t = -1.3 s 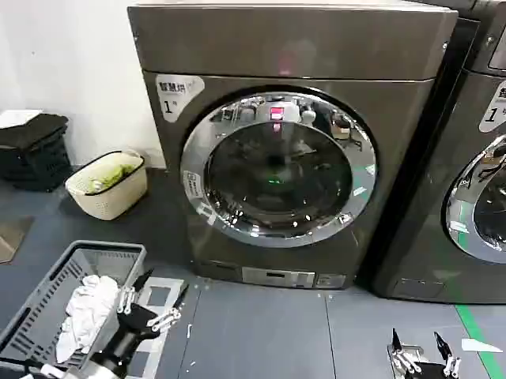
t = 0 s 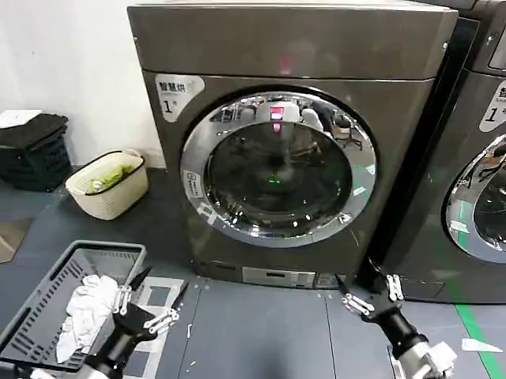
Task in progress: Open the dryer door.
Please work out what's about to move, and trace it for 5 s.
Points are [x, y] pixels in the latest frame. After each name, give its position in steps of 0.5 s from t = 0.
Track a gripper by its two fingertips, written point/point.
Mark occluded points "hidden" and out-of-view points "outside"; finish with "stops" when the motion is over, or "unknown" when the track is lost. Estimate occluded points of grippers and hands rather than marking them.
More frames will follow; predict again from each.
round chrome and glass dryer door: [278, 169] [278, 169] [278, 169] [278, 169] [278, 169] [278, 169] [278, 169] [278, 169] [277, 170] [276, 174] [275, 179]
left gripper: [151, 266]/[188, 283] [151, 268]/[188, 285] [150, 269]/[188, 286] [150, 270]/[187, 287] [149, 270]/[186, 287] [148, 269]/[185, 287] [148, 269]/[185, 286] [147, 268]/[185, 286] [147, 268]/[185, 286] [143, 262]/[180, 281] [138, 257]/[176, 277]
right gripper: [334, 274]/[368, 257] [301, 255]/[332, 236] [267, 237]/[295, 215] [236, 220]/[261, 195] [218, 210]/[243, 186] [204, 204]/[228, 182] [196, 203]/[218, 179] [188, 203]/[210, 178] [181, 203]/[202, 177] [181, 219]/[200, 190] [182, 235]/[198, 203]

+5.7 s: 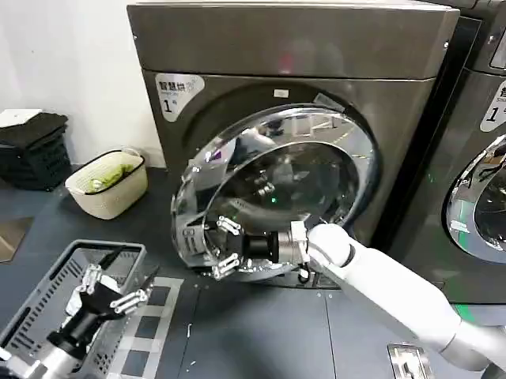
round chrome and glass dryer door: [274, 192] [276, 205] [286, 224] [300, 239] [311, 247] [322, 252] [351, 259] [402, 263] [436, 260] [457, 254] [469, 246]
left gripper: [123, 246]/[159, 266] [124, 230]/[157, 249] [143, 222]/[171, 244] [174, 220]/[197, 249] [225, 228]/[242, 263] [270, 233]/[281, 270] [309, 235]/[317, 275] [338, 234]/[348, 277] [366, 234]/[378, 277] [391, 234]/[404, 275] [410, 231]/[424, 269]
right gripper: [188, 269]/[198, 226] [209, 301]/[210, 249] [237, 336]/[235, 265] [274, 365]/[263, 288] [322, 361]/[312, 300] [373, 362]/[376, 305] [439, 368]/[448, 317] [492, 377]/[497, 332] outside outside outside

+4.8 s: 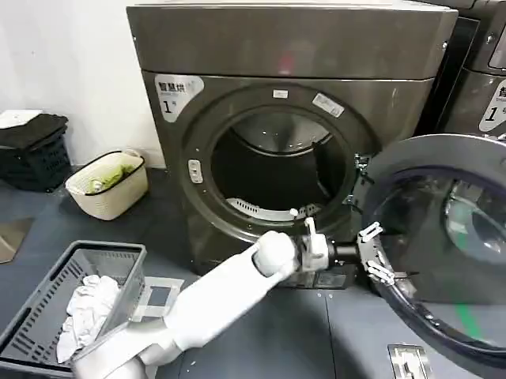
round chrome and glass dryer door: [470, 250] [467, 239] [465, 228] stops
left gripper: [406, 234]/[420, 273] [414, 226]/[431, 264] [422, 219]/[443, 254] [412, 218]/[435, 253] [376, 227]/[397, 264] [340, 237]/[359, 275] [285, 244]/[304, 282] [230, 250]/[247, 286] [193, 248]/[199, 283] [171, 246]/[165, 274] [149, 244]/[132, 266]

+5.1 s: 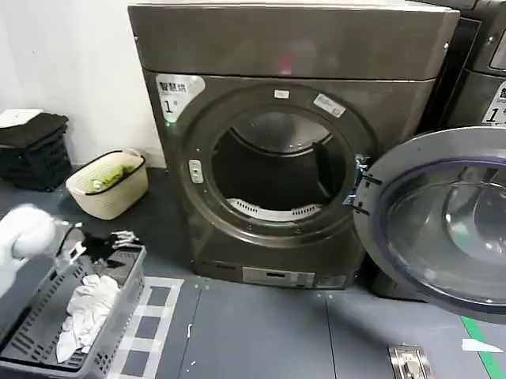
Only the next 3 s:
left gripper: [145, 244]/[125, 265] [147, 235]/[111, 253] [111, 246]/[80, 259] [103, 265]/[65, 282] [98, 264]/[60, 286] [94, 265]/[57, 289] [92, 267]/[55, 291]

